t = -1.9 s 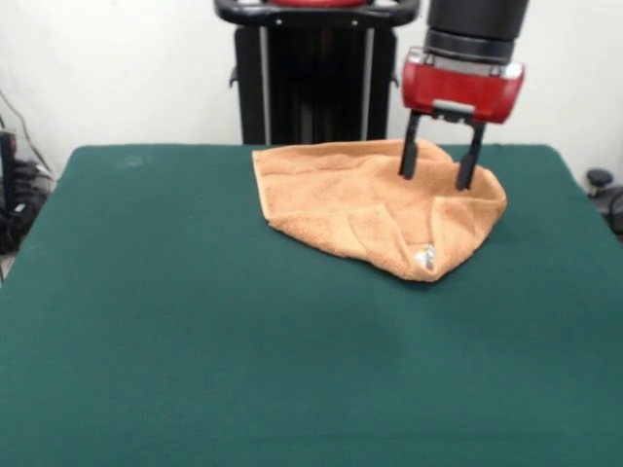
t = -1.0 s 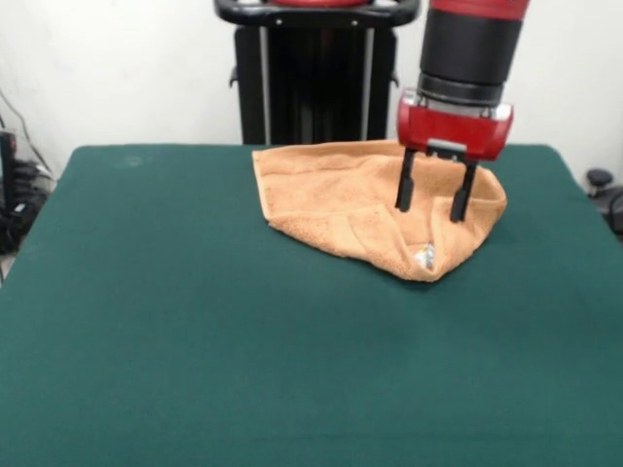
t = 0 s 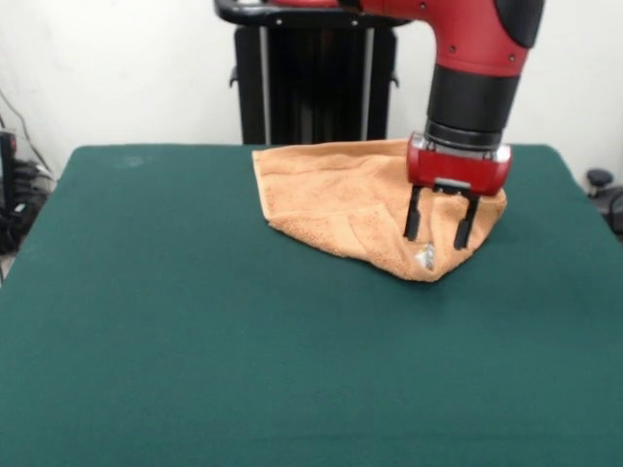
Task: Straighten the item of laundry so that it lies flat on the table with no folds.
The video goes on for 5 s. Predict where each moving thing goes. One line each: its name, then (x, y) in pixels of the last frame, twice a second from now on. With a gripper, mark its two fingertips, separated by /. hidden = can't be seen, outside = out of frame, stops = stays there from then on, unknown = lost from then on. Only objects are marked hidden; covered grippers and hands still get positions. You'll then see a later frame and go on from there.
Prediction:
gripper: (456, 245)/(419, 238) (443, 212)/(408, 204) (446, 196)/(411, 189) (463, 214)/(428, 207) (452, 243)/(420, 237) (451, 249)/(418, 244) (450, 249)/(421, 244) (447, 248)/(447, 248) (447, 249)/(447, 249) (448, 252)/(448, 252) (448, 253)/(448, 253)

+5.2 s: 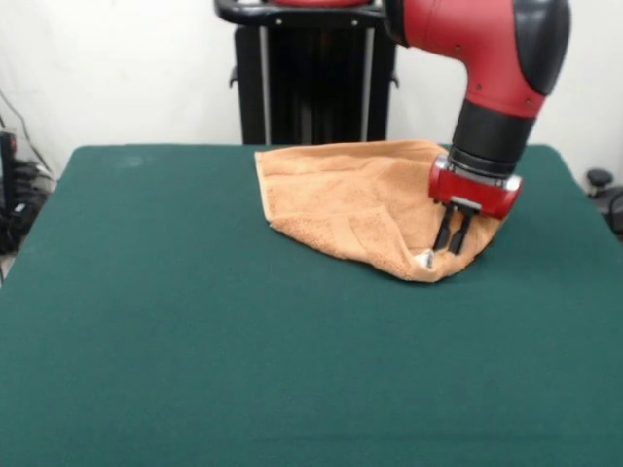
orange towel: (386, 204) (387, 205) (395, 211) (413, 223) (426, 233) (430, 238) (434, 241) stops
gripper: (448, 254)/(448, 254) (448, 254)/(448, 254) (475, 261)/(475, 261) (531, 275)/(531, 275) (544, 278)/(544, 278) (575, 283)/(533, 272) (590, 283)/(545, 272) (564, 290)/(519, 279) (477, 328)/(433, 315) (476, 331)/(432, 319) (504, 311)/(460, 300)

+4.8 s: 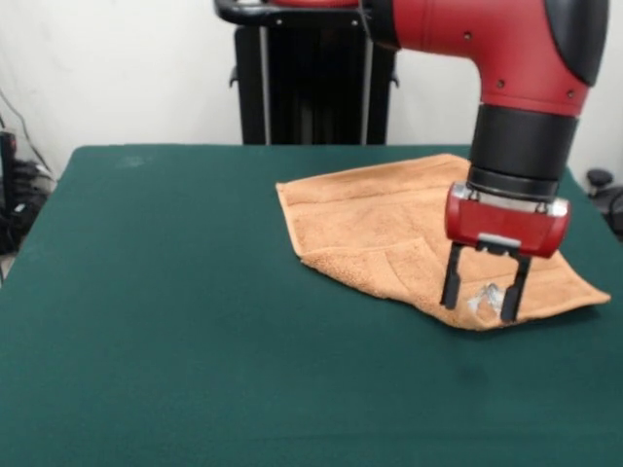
gripper: (503, 321)/(458, 310) (479, 306)/(436, 295) (408, 313)/(368, 306) (411, 305)/(374, 304) (454, 280)/(416, 282) (463, 258)/(423, 260) (472, 260)/(434, 263) (479, 263)/(444, 267) (469, 270)/(436, 274) (467, 276)/(435, 280) (467, 275)/(435, 280)

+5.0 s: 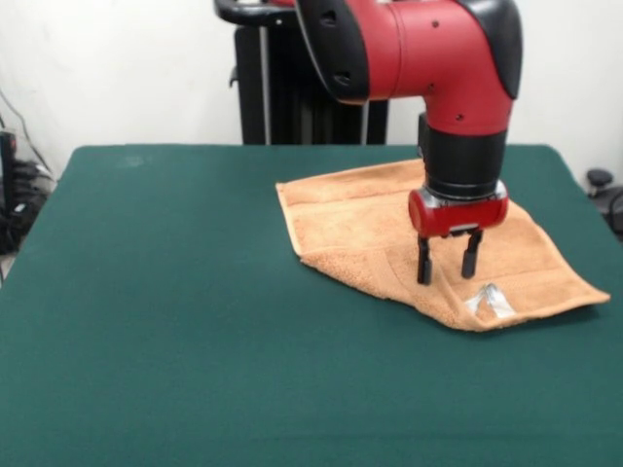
gripper: (467, 275)/(435, 280) (468, 275)/(436, 280) (468, 275)/(436, 280) (469, 274)/(437, 279) (463, 272)/(451, 273) (458, 271)/(458, 271) (456, 272)/(456, 272) (453, 276)/(453, 276) (441, 282)/(441, 282) (426, 286)/(426, 286) (426, 286)/(426, 286)

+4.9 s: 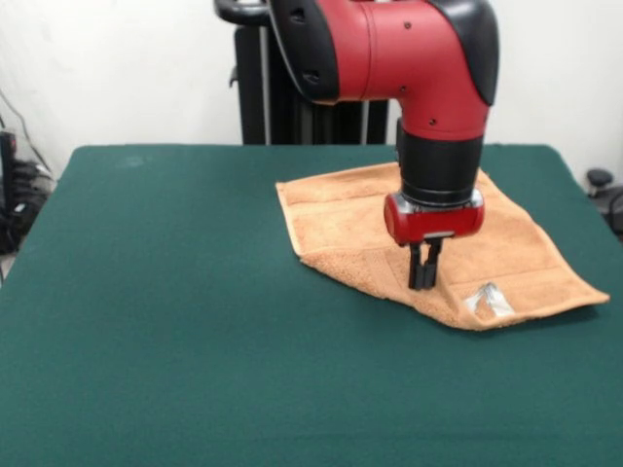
gripper: (426, 286)/(426, 286) (436, 285)/(418, 286) (448, 280)/(413, 283) (457, 275)/(422, 278) (456, 281)/(423, 285) (454, 287)/(421, 291) (437, 292)/(432, 292) (434, 292)/(434, 292) (434, 292)/(433, 292) (424, 288)/(424, 288) (422, 281)/(421, 281)

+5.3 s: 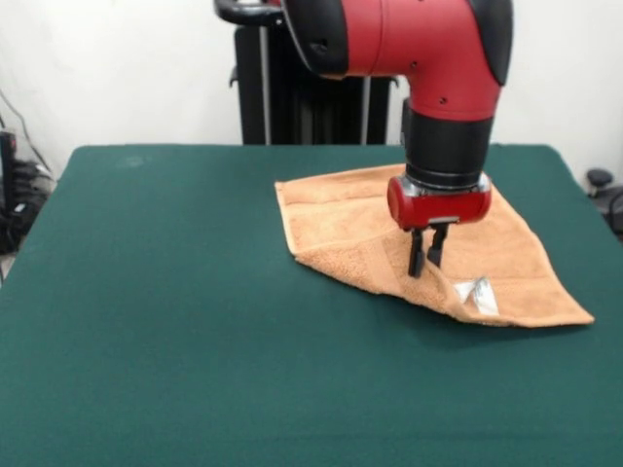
gripper: (428, 274)/(428, 274) (440, 264)/(440, 264) (441, 263)/(441, 263) (438, 264)/(438, 264) (437, 276)/(437, 276) (438, 299)/(437, 299) (438, 300)/(438, 300) (438, 300)/(438, 300) (441, 300)/(437, 301) (459, 300)/(426, 303) (459, 300)/(426, 303)

